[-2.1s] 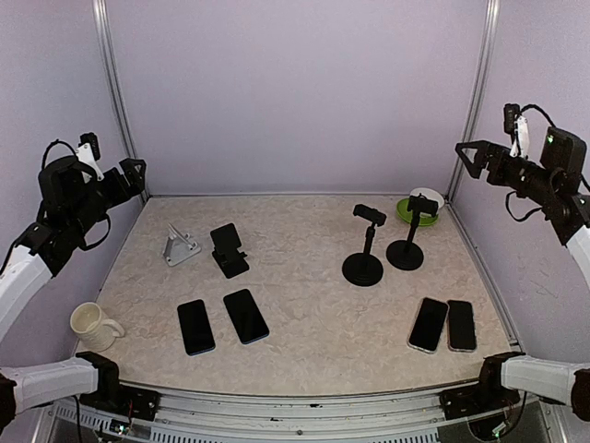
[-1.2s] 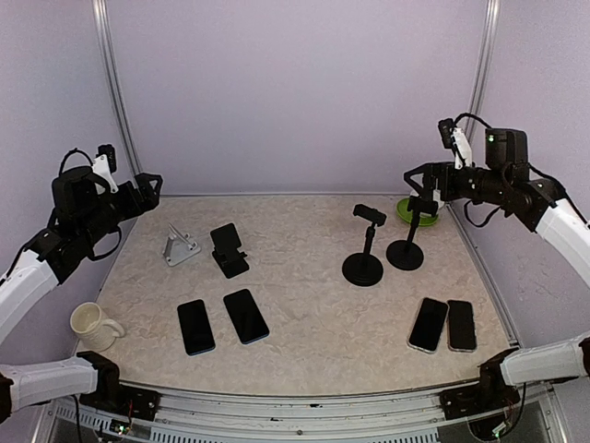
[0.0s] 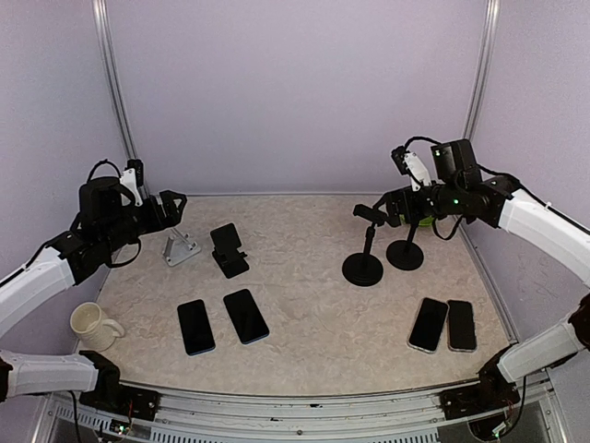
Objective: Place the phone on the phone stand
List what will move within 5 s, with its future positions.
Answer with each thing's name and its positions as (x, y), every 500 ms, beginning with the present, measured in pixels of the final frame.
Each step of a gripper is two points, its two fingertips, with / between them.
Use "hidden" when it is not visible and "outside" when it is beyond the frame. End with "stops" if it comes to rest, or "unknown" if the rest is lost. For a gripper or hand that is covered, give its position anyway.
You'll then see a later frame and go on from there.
white folding phone stand: (180, 246) (180, 246) (180, 246) (180, 246) (180, 246) (180, 246) (180, 246) (179, 245) (177, 244) (178, 233) (183, 207)
robot's left gripper: (154, 206)/(185, 198) (157, 223)/(188, 212) (150, 233)/(181, 218) (148, 230)/(172, 214) (158, 228)/(178, 215) (162, 232)/(177, 222) (166, 230)/(175, 224) (169, 227)/(172, 225) (170, 226)/(171, 226) (173, 215)/(173, 215) (175, 174)/(176, 174)
robot's right gripper: (374, 209)/(402, 199) (368, 213)/(396, 201) (365, 205)/(394, 191) (365, 202)/(394, 187) (370, 201)/(401, 185) (371, 202)/(402, 186) (371, 203)/(402, 186) (371, 206)/(401, 189) stops

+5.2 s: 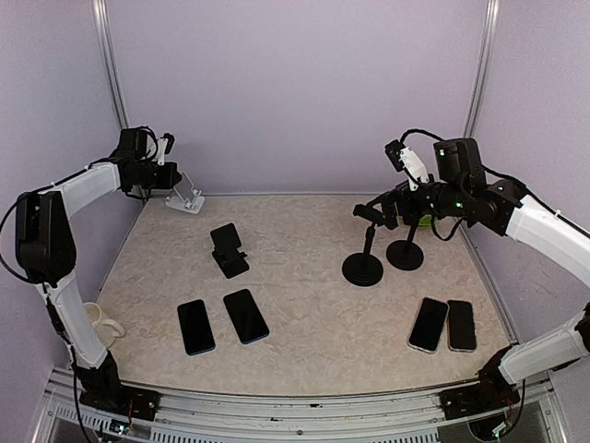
white folding phone stand: (185, 194) (197, 212) (199, 215) (199, 215) (199, 215) (199, 215) (200, 213) (212, 205) (233, 207) (260, 203) (290, 211)
robot's left gripper: (179, 178)/(179, 178) (189, 189)/(191, 189) (195, 181)/(199, 183) (181, 200)/(193, 199) (183, 200)/(190, 199) (188, 204)/(190, 204) (191, 203)/(191, 203) (201, 192)/(201, 192) (220, 195)/(220, 195) (245, 188)/(245, 188) (279, 195)/(279, 195)
robot's right gripper: (367, 207)/(397, 190) (366, 208)/(395, 191) (367, 208)/(396, 190) (366, 209)/(395, 192) (366, 208)/(395, 191) (366, 208)/(396, 191) (367, 208)/(396, 191) (366, 211)/(395, 193) (362, 216)/(390, 199) (356, 218)/(384, 200) (350, 222)/(377, 201)

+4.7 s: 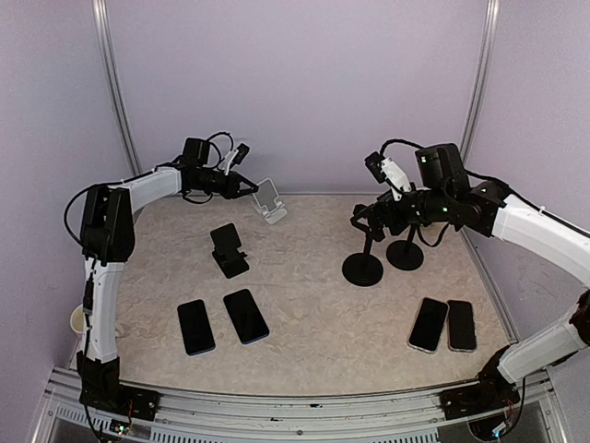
white folding phone stand: (269, 201) (302, 216) (305, 233) stops
robot's left gripper: (257, 189)/(257, 189) (290, 202)/(290, 202) (297, 220)/(297, 220) (294, 216)/(299, 219) (275, 202)/(288, 208) (236, 193)/(260, 203) (205, 210)/(221, 213) (207, 205)/(227, 209) (206, 196)/(230, 204) stops
robot's right gripper: (352, 222)/(378, 202) (350, 222)/(376, 202) (350, 223)/(376, 202) (350, 224)/(376, 203) (348, 223)/(374, 201) (323, 220)/(349, 195) (301, 212)/(329, 188) (275, 203)/(305, 186) (281, 217)/(311, 204) (285, 220)/(315, 208) (290, 217)/(311, 210)

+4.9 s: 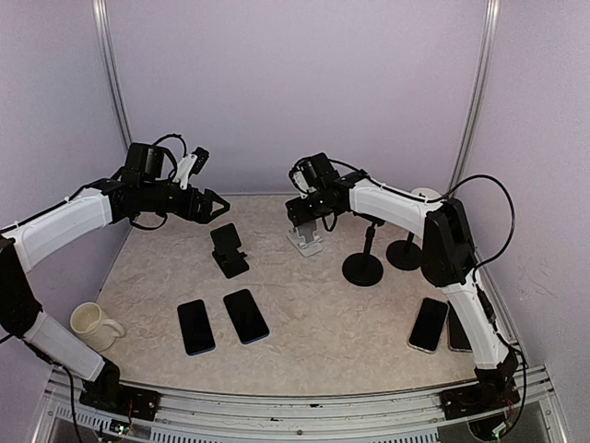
robot's left gripper: (205, 199)/(229, 207) (205, 198)/(229, 207) (206, 199)/(230, 208) (206, 199)/(230, 209) (207, 202)/(231, 212) (207, 202)/(232, 212) (206, 206)/(232, 215) (196, 224)/(226, 222) (210, 235)/(242, 225) (206, 246)/(239, 235) (208, 243)/(233, 235)
robot's right gripper: (289, 217)/(312, 209) (290, 214)/(310, 208) (297, 199)/(315, 193) (293, 191)/(317, 185) (293, 208)/(317, 200) (293, 206)/(316, 197) (291, 204)/(315, 195) (290, 190)/(319, 180) (296, 185)/(327, 174) stops

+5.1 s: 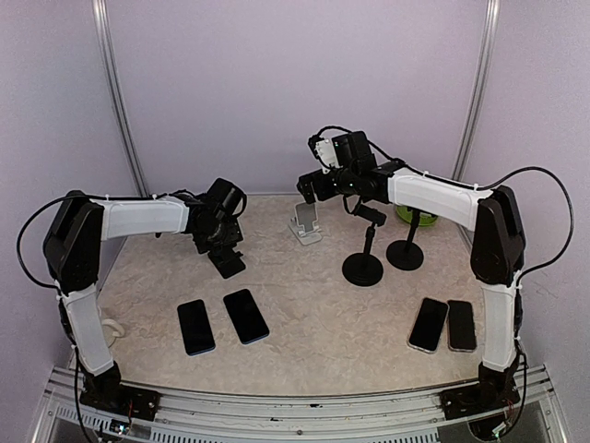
white folding phone stand: (306, 222) (306, 222) (306, 222) (306, 222) (306, 222) (306, 222) (306, 222) (306, 222) (302, 222) (294, 220) (297, 220)
black folding phone stand: (225, 251) (240, 233) (253, 226) (254, 207) (255, 215) stops
robot's left gripper: (209, 242)/(232, 235) (225, 223)/(248, 220) (244, 212)/(264, 216) (246, 192)/(265, 195) (250, 198)/(269, 201) (239, 189)/(266, 192) (267, 172)/(296, 178) (282, 196)/(306, 199) (287, 213)/(295, 214) (286, 207)/(292, 208) (288, 211)/(296, 212)
robot's right gripper: (298, 188)/(329, 176) (292, 184)/(322, 172) (291, 205)/(319, 193) (295, 202)/(325, 190) (295, 198)/(325, 186) (295, 198)/(325, 187) (303, 179)/(336, 168) (316, 174)/(349, 163) stops

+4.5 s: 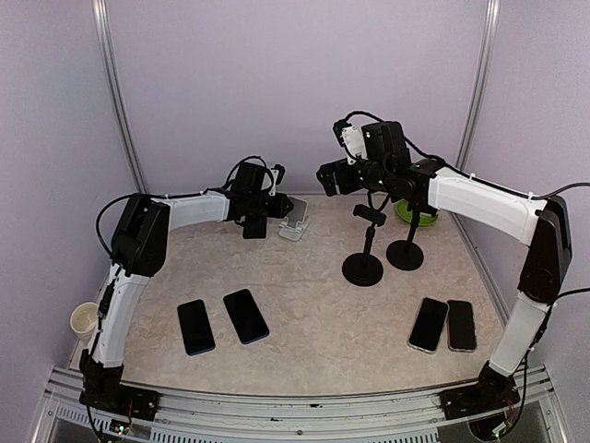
robot's left gripper: (286, 207)/(292, 208) (288, 212)/(297, 212) (292, 213)/(301, 213) (290, 215)/(302, 214) (287, 222)/(298, 220) (287, 230)/(299, 229) (289, 228)/(300, 227) (295, 221)/(306, 221) (293, 220)/(305, 219) (287, 226)/(310, 224) (286, 206)/(311, 205)

